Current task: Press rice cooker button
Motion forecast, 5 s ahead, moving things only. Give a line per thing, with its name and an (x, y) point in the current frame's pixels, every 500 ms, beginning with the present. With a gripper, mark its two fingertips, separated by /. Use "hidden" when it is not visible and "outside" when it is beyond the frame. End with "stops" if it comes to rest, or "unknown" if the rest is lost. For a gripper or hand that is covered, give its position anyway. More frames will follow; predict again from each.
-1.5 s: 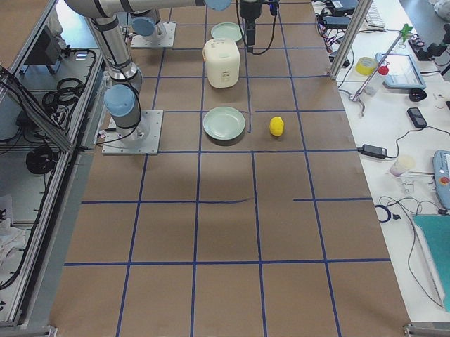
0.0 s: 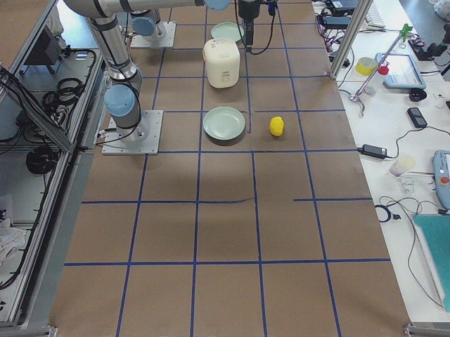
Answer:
cream rice cooker lid: (221, 49) (221, 49) (221, 49) (221, 49) (221, 49) (221, 49) (221, 49) (221, 47) (219, 38) (218, 29) (217, 25)
black robot gripper: (249, 53)/(249, 51) (240, 47)/(240, 46) (232, 45)/(232, 44) (228, 50)/(228, 49) (225, 54)/(225, 53) (224, 55)/(224, 54) (223, 56)/(223, 55) (226, 57)/(226, 55) (239, 55)/(239, 54) (251, 54)/(251, 53) (257, 54)/(257, 52)

